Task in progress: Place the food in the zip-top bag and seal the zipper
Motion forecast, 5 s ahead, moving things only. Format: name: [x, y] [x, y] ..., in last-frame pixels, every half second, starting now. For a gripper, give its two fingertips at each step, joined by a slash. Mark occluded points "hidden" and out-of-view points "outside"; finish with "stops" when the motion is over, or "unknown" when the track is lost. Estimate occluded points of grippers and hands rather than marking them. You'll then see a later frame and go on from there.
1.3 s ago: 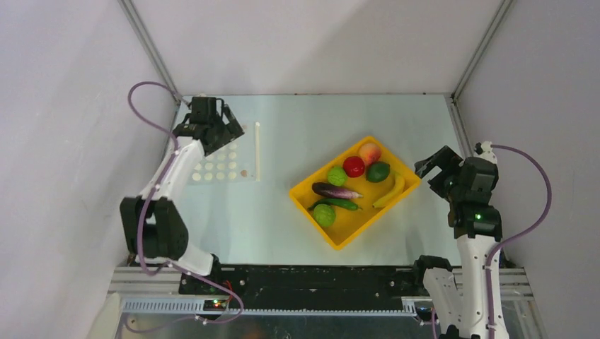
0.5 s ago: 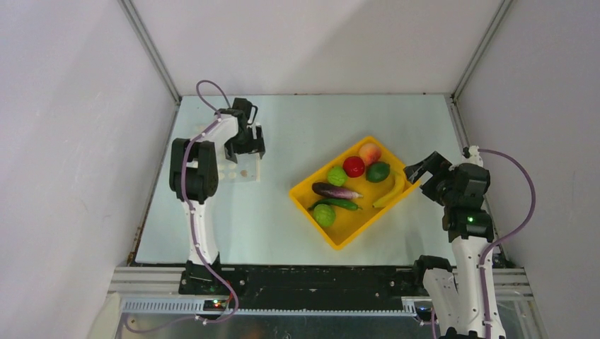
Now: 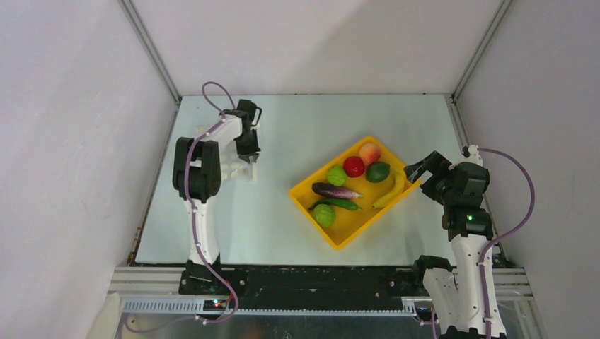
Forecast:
clear dotted zip-top bag: [226, 154] [240, 161] [255, 169] [269, 176] [284, 184] [296, 191] [293, 197] [295, 215] [296, 223] stops
left gripper: [256, 162]/[250, 163] [266, 172]/[262, 174] [276, 182]/[273, 185] [287, 193]/[284, 195] [297, 203]/[295, 206] [306, 212]/[305, 216] [307, 214]/[306, 217] [307, 215]/[307, 220] [301, 192]/[312, 221] [305, 186]/[316, 221] [308, 188]/[318, 222]
right gripper: [405, 169]/[412, 183] [386, 173]/[394, 186] [367, 177]/[376, 190] [348, 181]/[358, 194] [328, 185]/[340, 197] [313, 187]/[327, 200] [320, 182]/[337, 196] [316, 179]/[329, 190] [316, 186]/[330, 195] [316, 196]/[330, 202] [314, 196]/[326, 202]

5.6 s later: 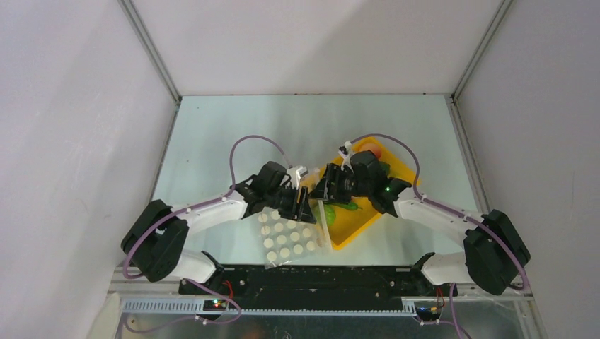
clear dotted zip-top bag: [293, 222] [293, 221] [291, 223] [289, 209] [287, 204] [287, 202] [288, 202] [287, 202] [284, 200] stops
left gripper: [307, 190]/[316, 223] [307, 191]/[315, 225] [304, 188]/[315, 222] [296, 179]/[311, 211] [296, 177]/[308, 209] [298, 177]/[305, 209] [304, 180]/[307, 212] [307, 188]/[307, 211] [303, 194]/[302, 205] [300, 194]/[299, 203] [299, 194]/[298, 202]
right gripper: [310, 194]/[324, 201] [309, 196]/[323, 202] [308, 201]/[319, 208] [311, 196]/[317, 204] [308, 194]/[314, 203] [306, 193]/[312, 203] [308, 190]/[313, 200] [309, 189]/[313, 198] [305, 186]/[311, 195] [303, 181]/[311, 192] [301, 182]/[309, 192]

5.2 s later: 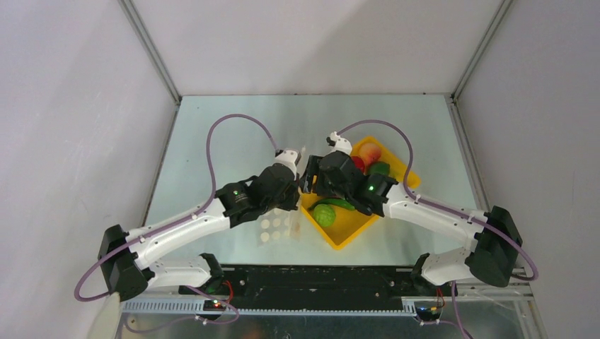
clear dotted zip-top bag: [281, 199] [280, 198] [279, 184] [275, 178] [269, 171] [260, 162] [251, 154] [261, 163] [266, 168] stops
left gripper: [299, 194]/[298, 202] [297, 193]/[296, 201] [292, 174]/[288, 181] [278, 166]/[274, 174] [270, 161]/[266, 169] [266, 158]/[263, 166] [274, 149]/[271, 156] [285, 149]/[280, 157] stops
right gripper: [300, 184]/[307, 193] [301, 185]/[307, 195] [304, 190]/[307, 195] [303, 186]/[307, 190] [294, 175]/[302, 182] [278, 161]/[293, 171] [316, 184]/[328, 192] [318, 203]/[335, 210] [313, 210]/[334, 217] [315, 212]/[336, 218] [316, 203]/[334, 209]

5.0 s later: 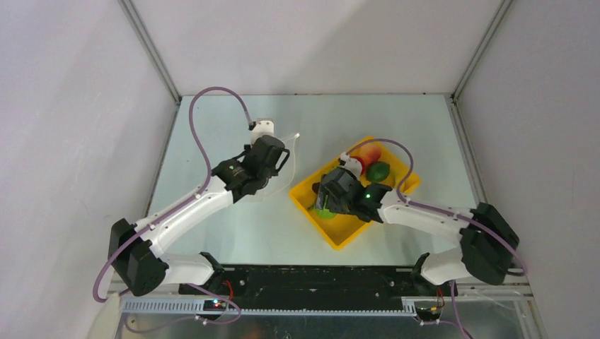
green cabbage: [325, 209] [312, 180] [299, 169] [289, 173] [264, 190] stops
long green pepper: hidden [336, 203] [336, 203] [336, 203] [336, 203] [336, 203] [336, 203] [336, 205] [336, 205] [343, 204] [338, 168]
right gripper: [317, 206]/[336, 212] [304, 178]/[320, 189] [291, 166]/[306, 180] [285, 165]/[298, 178] [285, 160]/[294, 173] [303, 160]/[314, 178] [328, 191]/[343, 214] [322, 206]/[344, 225] [318, 203]/[339, 220] [326, 197]/[337, 206] [337, 180]/[343, 186]

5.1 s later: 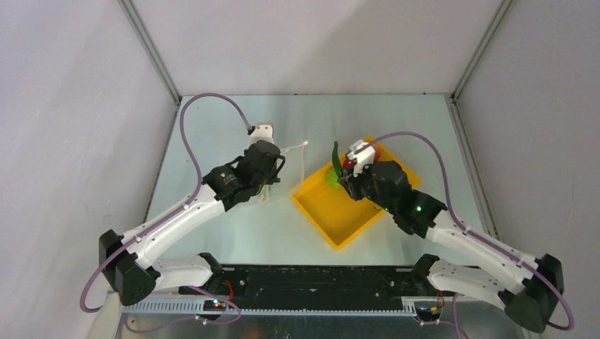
long green pepper: [337, 164] [302, 153] [282, 163] [284, 186] [285, 196] [278, 186] stops
light green round fruit: [334, 178] [334, 180] [334, 178] [332, 179] [334, 180] [333, 181] [332, 180] [332, 179] [320, 171] [297, 171] [284, 192]
purple eggplant: hidden [362, 193] [372, 200] [370, 202] [369, 203] [369, 203] [369, 203] [369, 203] [369, 203] hidden hidden
right gripper: [338, 178]/[344, 184] [298, 165]/[306, 174] [283, 170]/[290, 179] [297, 165]/[308, 183] [319, 173]/[327, 189] [323, 181]/[334, 193] [319, 182]/[335, 192] [324, 177]/[334, 190] [312, 168]/[322, 187] [290, 171]/[301, 192] [285, 173]/[296, 195]

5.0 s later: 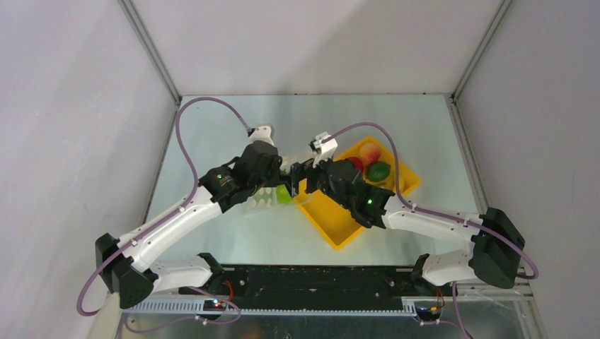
light green round fruit: [284, 193] [283, 179] [283, 173] stops
red round fruit: [353, 167] [353, 167] [353, 167] [353, 167] [352, 167] [354, 168] [355, 167] [351, 158] [322, 166] [303, 177] [296, 177]
right gripper: [282, 174]/[293, 197] [307, 162]/[316, 182] [341, 162]/[347, 178] [347, 165]/[356, 179] [344, 166]/[356, 180] [343, 166]/[356, 180] [344, 166]/[357, 179] [341, 162]/[354, 174] [314, 174]/[333, 192] [297, 186]/[317, 202] [291, 185]/[307, 199]

